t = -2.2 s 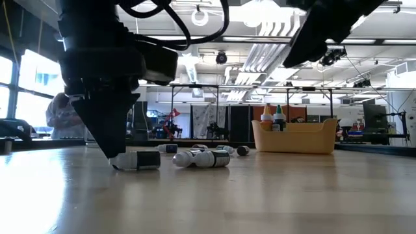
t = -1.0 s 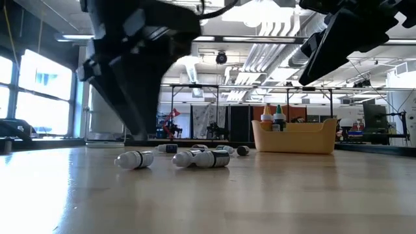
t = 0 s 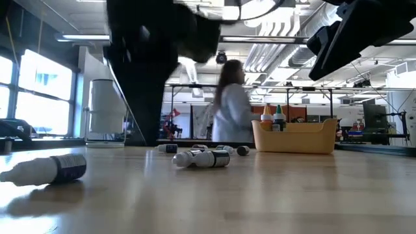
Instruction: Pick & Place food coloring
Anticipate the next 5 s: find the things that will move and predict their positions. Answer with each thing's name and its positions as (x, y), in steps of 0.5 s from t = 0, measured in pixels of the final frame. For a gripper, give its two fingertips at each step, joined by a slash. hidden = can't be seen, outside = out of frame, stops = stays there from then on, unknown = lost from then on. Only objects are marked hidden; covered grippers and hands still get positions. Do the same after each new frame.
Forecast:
dark food coloring bottle with white cap: (46, 170) (57, 171) (52, 171) (62, 172) (57, 172) (51, 172) (66, 168) (109, 154) (261, 91) (301, 79) hidden
robot's left gripper: (148, 140)/(150, 142) (117, 97)/(112, 93) (94, 124)/(59, 132) (93, 149)/(44, 163) (88, 162)/(35, 175) (86, 164)/(33, 176) (57, 196)/outside (139, 153)/(131, 157) (295, 79)/(299, 80) (301, 99)/(306, 98) (298, 82)/(306, 81)
robot's right gripper: (324, 72)/(314, 77) (325, 72)/(314, 77) (325, 71)/(314, 77) (325, 71)/(314, 77) (324, 70)/(314, 76) (325, 70)/(314, 76) (325, 70)/(314, 76) (391, 81)/(370, 92) outside outside outside

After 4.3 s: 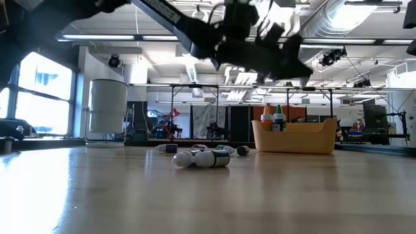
black-labelled food coloring bottle: (211, 159) (211, 159) (211, 159) (211, 159) (211, 159) (228, 116) (259, 110) (292, 115) (312, 118) hidden hidden
robot's left gripper: (311, 74)/(315, 73) (295, 103)/(302, 103) (262, 26)/(268, 24) outside outside outside outside outside outside outside outside
robot's right gripper: outside outside (356, 77)/(348, 74) (234, 85)/(224, 87) (222, 177)/(214, 171) (225, 140)/(222, 140) (298, 72)/(299, 71) (312, 101)/(314, 99) (305, 124)/(307, 120) (278, 82)/(278, 82) (242, 89)/(239, 90)

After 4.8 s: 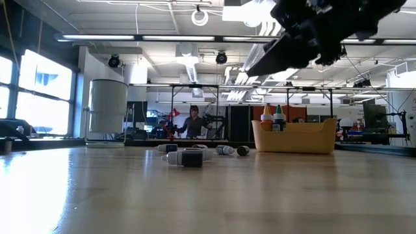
dark food coloring bottle with white cap: (184, 159) (184, 159) (184, 159) (184, 159) (184, 159) (184, 159) (184, 159) (184, 158) (185, 158) (186, 158) (212, 144)
dark olive food coloring bottle: (243, 151) (243, 151) (243, 151) (242, 151) (243, 150) (279, 113) (307, 108) hidden hidden hidden hidden
robot's left gripper: outside (148, 9)/(151, 11) (141, 63)/(145, 64) (159, 64)/(162, 61) (158, 66)/(162, 61) (160, 80)/(163, 76) (165, 85)/(169, 80) (173, 100)/(177, 91) (179, 155)/(182, 152) (183, 161)/(185, 162) (196, 152)/(197, 152)
robot's right gripper: (252, 73)/(248, 74) (237, 127)/(232, 125) (247, 144)/(241, 141) (248, 157)/(241, 153) (245, 156)/(244, 155) (281, 105)/(280, 102) (301, 121)/(302, 118) (268, 100)/(269, 99) (262, 87)/(261, 88) (266, 82)/(263, 84) (275, 73)/(272, 76)

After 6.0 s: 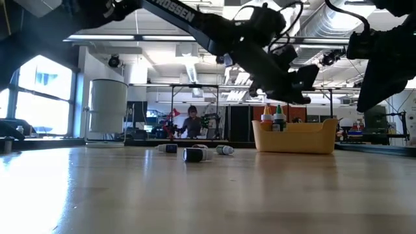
dark food coloring bottle with white cap: (198, 155) (198, 155) (198, 155) (198, 155) (196, 154) (196, 154) (201, 154) (234, 124) (294, 91) (306, 110) (302, 120)
robot's left gripper: (300, 102)/(303, 102) (295, 105)/(305, 105) (257, 25)/(264, 23) outside outside (132, 59)/(135, 60) (141, 78)/(144, 78) (152, 93)/(156, 93) (153, 93)/(157, 92) (151, 102)/(153, 100) (150, 102)/(153, 100)
robot's right gripper: (360, 106)/(359, 109) (355, 102)/(354, 106) (315, 71)/(312, 73) (260, 59)/(251, 61) (198, 128)/(194, 126) (192, 164)/(189, 159) (192, 164)/(191, 161) (205, 122)/(205, 121) (296, 94)/(298, 93) (301, 115)/(302, 114) (300, 124)/(301, 122)

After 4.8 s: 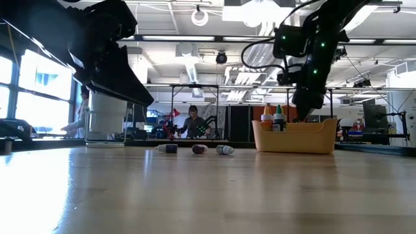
green food coloring bottle with white cap: (225, 150) (225, 150) (225, 150) (225, 150) (225, 150) (226, 150) (228, 150) (294, 118) hidden hidden hidden
robot's left gripper: (150, 102)/(153, 100) (150, 102)/(153, 100) (152, 99)/(155, 97) (152, 98)/(156, 96) (152, 98)/(156, 95) (152, 98)/(156, 96) (152, 98)/(156, 96) (152, 99)/(156, 96) (152, 99)/(156, 96) (153, 97)/(157, 95) (169, 123)/(173, 125)
robot's right gripper: (302, 118)/(302, 116) (299, 128)/(300, 125) (296, 95)/(297, 95) (234, 84)/(236, 86) (219, 133)/(222, 131) (224, 151)/(228, 149) (226, 150)/(227, 150) (297, 101)/(298, 99) (308, 121)/(311, 118) (247, 65)/(248, 67) (240, 114)/(240, 114)

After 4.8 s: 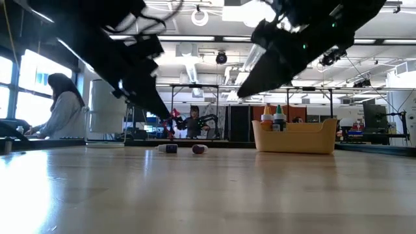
blue food coloring bottle with white cap: (167, 148) (167, 148) (169, 148) (203, 118) (261, 97) (308, 96) hidden hidden hidden hidden hidden
robot's left gripper: (166, 115)/(170, 115) (167, 137)/(171, 141) (172, 152)/(176, 156) (192, 140)/(193, 140) (282, 87)/(286, 85) (307, 101)/(314, 101) (282, 57)/(291, 58) (189, 12)/(194, 14) (136, 38)/(142, 41) (131, 82)/(137, 83) (130, 85)/(135, 86)
robot's right gripper: (238, 92)/(238, 93) (239, 115)/(238, 115) (246, 121)/(246, 123) (362, 156)/(360, 154) (367, 92)/(370, 92) (366, 87)/(369, 88) (350, 93)/(353, 95) (300, 57)/(297, 62) (234, 81)/(234, 80) (198, 130)/(195, 128) (204, 157)/(201, 154)

